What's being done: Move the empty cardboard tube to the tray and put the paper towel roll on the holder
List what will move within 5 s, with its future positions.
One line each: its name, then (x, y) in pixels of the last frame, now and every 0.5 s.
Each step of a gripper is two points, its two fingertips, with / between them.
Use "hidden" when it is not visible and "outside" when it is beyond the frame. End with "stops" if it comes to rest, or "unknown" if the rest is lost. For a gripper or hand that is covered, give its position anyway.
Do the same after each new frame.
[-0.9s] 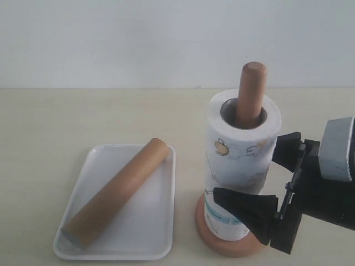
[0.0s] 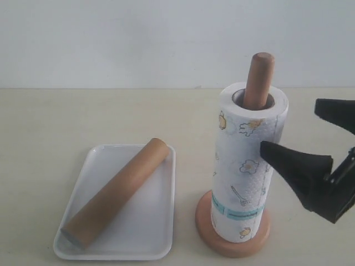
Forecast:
robot's right gripper: (264, 145)/(318, 103) outside outside outside outside outside outside outside outside stops

